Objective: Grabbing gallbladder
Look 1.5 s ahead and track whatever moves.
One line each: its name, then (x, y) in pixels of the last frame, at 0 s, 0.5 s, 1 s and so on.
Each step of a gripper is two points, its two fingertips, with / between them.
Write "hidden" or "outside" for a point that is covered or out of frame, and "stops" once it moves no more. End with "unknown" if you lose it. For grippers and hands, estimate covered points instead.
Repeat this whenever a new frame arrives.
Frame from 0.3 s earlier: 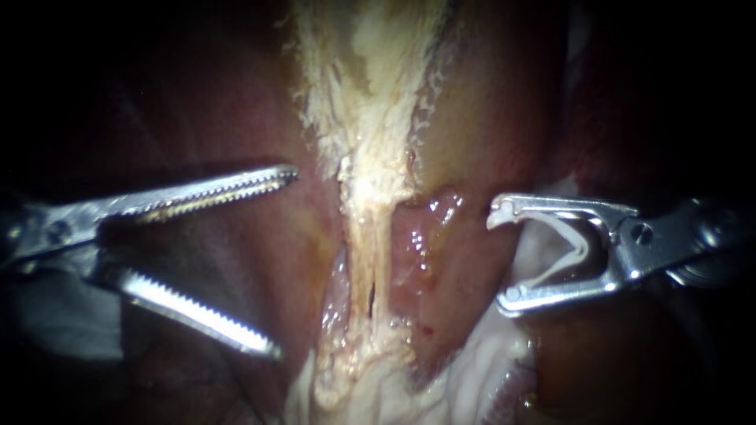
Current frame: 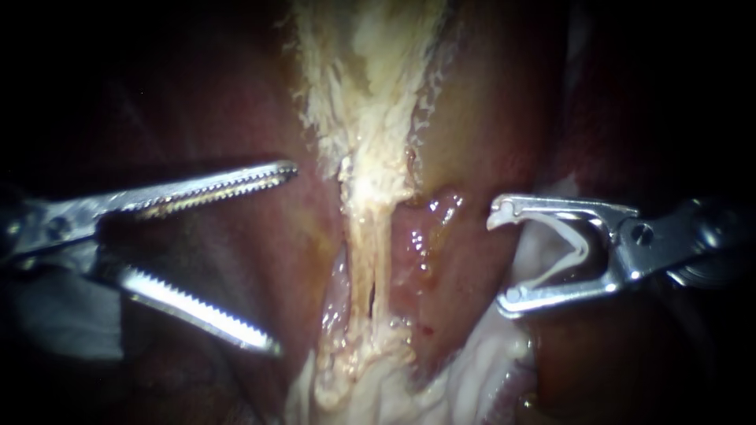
left gripper: (294, 170)/(279, 349) (319, 128)/(358, 254) (334, 128)/(378, 205) (357, 144)/(363, 159)

